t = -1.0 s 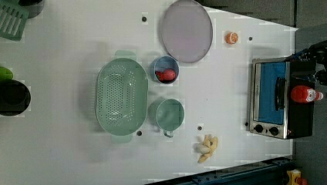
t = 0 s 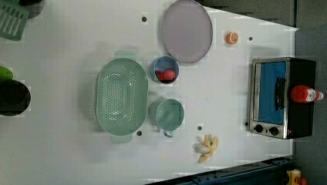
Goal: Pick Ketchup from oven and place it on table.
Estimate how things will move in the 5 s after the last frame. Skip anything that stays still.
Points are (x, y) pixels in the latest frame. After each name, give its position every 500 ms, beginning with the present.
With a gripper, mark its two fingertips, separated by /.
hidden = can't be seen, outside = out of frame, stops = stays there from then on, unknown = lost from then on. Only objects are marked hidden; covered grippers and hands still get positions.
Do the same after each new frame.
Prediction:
red ketchup bottle: (305, 95) (305, 95) (305, 95) (306, 94) (309, 91) (323, 81) hidden hidden (229, 105) (215, 98) (213, 94)
black robot gripper: outside outside outside outside (307, 84)/(307, 103) outside outside outside (219, 99)/(236, 109) (215, 87)/(228, 103) (238, 77)/(251, 97)

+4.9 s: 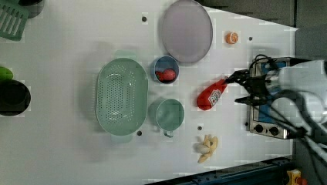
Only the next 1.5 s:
black robot gripper: (223, 83)/(235, 101) (284, 60)/(299, 85) (298, 65)/(311, 90) (297, 70)/(311, 92)

